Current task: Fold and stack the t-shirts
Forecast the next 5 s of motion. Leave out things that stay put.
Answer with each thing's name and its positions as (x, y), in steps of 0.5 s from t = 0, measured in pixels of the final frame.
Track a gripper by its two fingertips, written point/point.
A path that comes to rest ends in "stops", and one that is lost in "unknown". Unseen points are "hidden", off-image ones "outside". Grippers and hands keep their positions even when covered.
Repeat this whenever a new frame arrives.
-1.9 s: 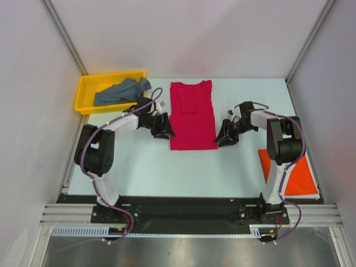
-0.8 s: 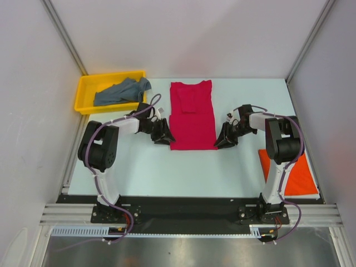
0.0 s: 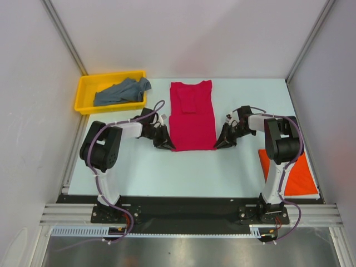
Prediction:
crimson t-shirt: (192, 116) (197, 127) (196, 132) stops
robot's left gripper: (175, 149)/(175, 149) (173, 160)/(173, 160) (171, 155)/(174, 154) (183, 160)/(184, 160) (180, 164)/(181, 164) (185, 158)/(186, 158) (194, 170)/(195, 170) (183, 178)/(185, 178) (179, 133)/(180, 132) (179, 131)/(180, 131) (162, 118)/(168, 118)
robot's right gripper: (214, 148)/(215, 148) (218, 162)/(218, 162) (218, 156)/(220, 157) (196, 164)/(196, 164) (205, 170)/(205, 170) (210, 164)/(210, 164) (206, 163)/(206, 163) (214, 165)/(214, 165) (209, 133)/(209, 134) (213, 132)/(214, 133) (228, 127)/(234, 133)

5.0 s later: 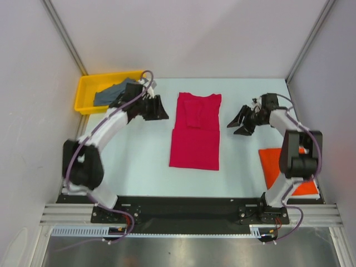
crimson t-shirt: (196, 132) (196, 132) (196, 132) (196, 132) (196, 132) (196, 132) (196, 134) (195, 140) (196, 138) (197, 128) (198, 124)
robot's left gripper: (162, 118)/(168, 118) (159, 166)/(165, 162) (162, 169)/(166, 162) (165, 168)/(168, 162) (168, 166)/(169, 162) (169, 165)/(169, 164) (169, 164)/(169, 164) (165, 174)/(165, 174) (170, 141)/(170, 141) (176, 105)/(176, 105) (182, 99)/(182, 99)
robot's right gripper: (228, 127)/(234, 133) (214, 163)/(220, 171) (219, 169)/(222, 177) (217, 165)/(219, 172) (216, 164)/(218, 171) (217, 167)/(218, 170) (217, 169)/(217, 169) (214, 180)/(214, 180) (219, 150)/(219, 150) (216, 116)/(216, 116) (219, 110)/(219, 110)

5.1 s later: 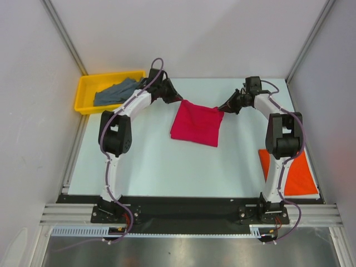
robot's left gripper: (182, 99)/(182, 99) (179, 100)/(179, 100) (180, 100)/(180, 100) (178, 97)/(182, 94) (185, 98)/(187, 96) (192, 107)/(194, 105) (177, 91)/(185, 90) (207, 134)/(213, 146) (211, 151)/(211, 160) (212, 139)/(212, 147) (214, 141)/(214, 141)
robot's right gripper: (219, 110)/(219, 110) (222, 110)/(222, 110) (222, 109)/(222, 109) (233, 101)/(236, 106) (223, 109)/(225, 112) (220, 107)/(221, 111) (232, 87)/(235, 93) (233, 117)/(243, 123) (241, 126)/(251, 133) (246, 127)/(255, 135) (243, 126)/(251, 135)

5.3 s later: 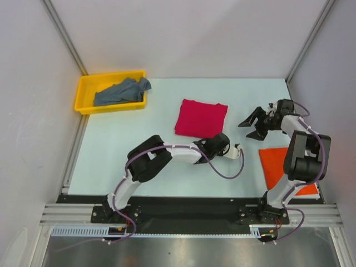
crimson t-shirt: (201, 120) (201, 120) (200, 121) (199, 121) (199, 123) (200, 124) (213, 127) (240, 136) (268, 145) (279, 146) (282, 148)
robot's left gripper: (214, 140)/(214, 140) (214, 130)/(214, 130) (212, 132)/(212, 132) (210, 130)/(210, 130) (209, 129)/(209, 129) (206, 132)/(206, 132) (195, 125)/(201, 132) (180, 146)/(185, 153) (179, 154)/(184, 162) stops
robot's right gripper: (239, 126)/(247, 135) (229, 118)/(235, 130) (219, 112)/(224, 124) (218, 114)/(223, 125) (213, 116)/(217, 122) (214, 118)/(215, 118) (225, 116)/(225, 116) (265, 126)/(265, 126) (291, 131)/(291, 131) (304, 129)/(304, 129) (307, 138)/(307, 138)

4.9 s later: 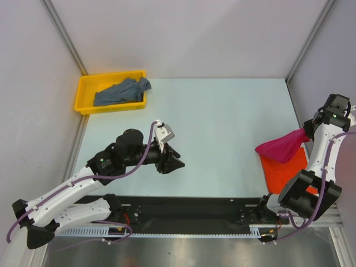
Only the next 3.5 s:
crimson t-shirt: (282, 147) (282, 151) (281, 154) (280, 159) (280, 163) (285, 167) (288, 171) (288, 171)
robot's left gripper: (181, 156)/(185, 164) (181, 157)/(185, 164) (181, 157)/(185, 164) (181, 157)/(185, 165) (181, 157)/(185, 165) (179, 159)/(183, 167) (169, 161)/(177, 170) (158, 171)/(167, 173)
robot's right gripper: (307, 133)/(307, 133) (308, 140)/(308, 141) (308, 145)/(308, 145) (306, 155)/(306, 155) (305, 161)/(306, 163) (310, 161)/(318, 178) (251, 137)/(267, 150) (222, 170)/(234, 180)

